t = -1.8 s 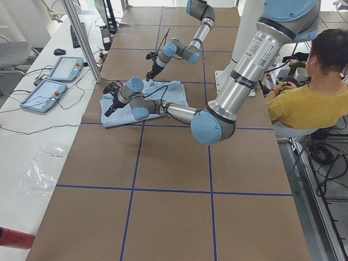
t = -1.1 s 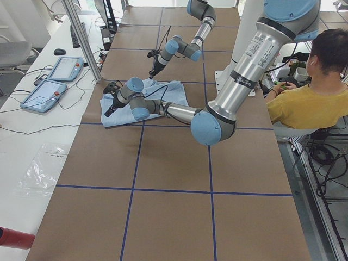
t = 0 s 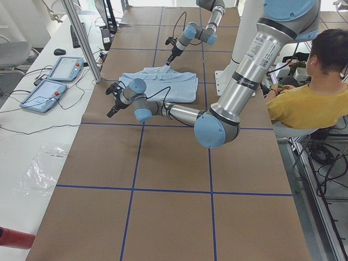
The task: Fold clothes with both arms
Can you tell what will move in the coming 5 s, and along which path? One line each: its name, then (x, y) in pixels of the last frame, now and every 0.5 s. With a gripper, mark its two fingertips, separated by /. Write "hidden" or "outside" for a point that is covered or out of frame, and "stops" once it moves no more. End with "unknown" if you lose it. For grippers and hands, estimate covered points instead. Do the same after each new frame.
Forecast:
robot's right gripper: (167, 65)/(167, 65) (164, 64)/(165, 61) (171, 70)/(172, 62) (186, 76)/(184, 68) (189, 79)/(185, 71) (188, 79)/(185, 72) (183, 72)/(182, 69) (184, 62)/(183, 57) (179, 67)/(177, 58) (178, 78)/(175, 71) (179, 79)/(178, 74)

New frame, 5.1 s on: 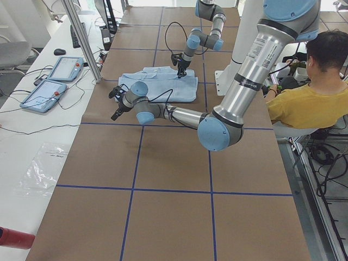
robot's left gripper: (113, 119)/(122, 110) (114, 119)/(122, 110) (114, 119)/(123, 110) (114, 118)/(123, 109) (133, 106)/(140, 95) (163, 100)/(168, 88) (178, 102)/(181, 91) (186, 101)/(188, 91) (189, 101)/(191, 95) (190, 98)/(190, 98) (189, 97)/(189, 97)
robot's right gripper: (179, 79)/(178, 75) (176, 73)/(176, 73) (177, 64)/(177, 63) (176, 65)/(176, 59) (176, 59)/(176, 53) (179, 51)/(180, 47) (178, 51)/(180, 47) (178, 51)/(180, 47) (178, 51)/(180, 47) (178, 51)/(180, 47) (184, 58)/(188, 55)

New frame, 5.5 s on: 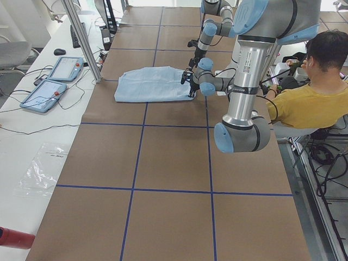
light blue shirt: (157, 85) (157, 85) (157, 85) (157, 85) (157, 85) (157, 85) (157, 85) (159, 84) (163, 83) (164, 84) (165, 86)
robot's left gripper: (189, 97)/(189, 97) (189, 96)/(189, 96) (189, 95)/(189, 95) (189, 95)/(189, 95) (189, 95)/(189, 95) (189, 95)/(189, 95) (189, 95)/(189, 95) (190, 90)/(190, 89) (197, 76)/(197, 76) (203, 68)/(203, 67) (182, 76)/(182, 76)
robot's right gripper: (190, 71)/(196, 69) (190, 76)/(196, 73) (190, 80)/(196, 77) (191, 79)/(197, 76) (192, 79)/(198, 76) (193, 80)/(197, 77) (194, 79)/(195, 78) (191, 74)/(191, 74) (197, 59)/(197, 59) (200, 53)/(200, 53) (180, 57)/(180, 57)

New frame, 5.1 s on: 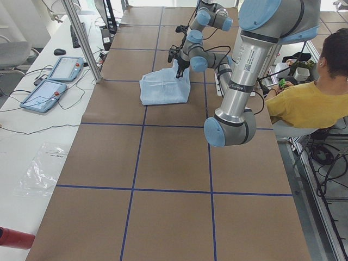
light blue shirt: (165, 86) (162, 87) (159, 88) (157, 88) (155, 89) (153, 89) stops
robot's left gripper: (177, 78)/(177, 78) (157, 86)/(157, 86) (148, 92)/(148, 92) (143, 97)/(143, 97) (136, 95)/(136, 95) (129, 98)/(131, 94) (132, 100)/(137, 91) (139, 104)/(144, 96) (136, 105)/(141, 97) (122, 105)/(127, 97) (111, 106)/(117, 98)
robot's right gripper: (176, 59)/(176, 59) (158, 67)/(158, 67) (150, 71)/(150, 71) (145, 74)/(145, 74) (142, 73)/(142, 73) (136, 72)/(140, 70) (134, 68)/(141, 63) stops

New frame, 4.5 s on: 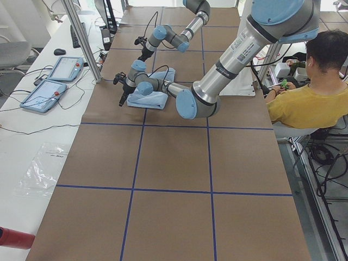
robot's left gripper: (121, 106)/(126, 98) (111, 105)/(118, 98) (114, 106)/(121, 98) (114, 106)/(122, 98) (114, 106)/(122, 98) (114, 106)/(122, 98) (120, 109)/(128, 100) (123, 121)/(134, 113) (124, 148)/(138, 138) (132, 175)/(145, 162) (142, 182)/(152, 165)
robot's right gripper: (136, 67)/(142, 63) (137, 68)/(143, 63) (156, 70)/(161, 65) (167, 75)/(171, 70) (168, 76)/(172, 71) (165, 73)/(169, 68) (151, 55)/(154, 50) (146, 29)/(147, 23) (158, 11)/(156, 5) (174, 7)/(174, 2) (178, 7)/(178, 2)

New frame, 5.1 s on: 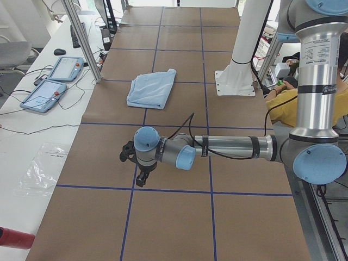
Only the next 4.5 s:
robot's left gripper: (144, 182)/(153, 166) (149, 184)/(157, 166) (151, 188)/(158, 170) (151, 191)/(158, 173) (148, 195)/(156, 177) (148, 192)/(156, 174) (151, 193)/(159, 175) (153, 191)/(161, 173) stops

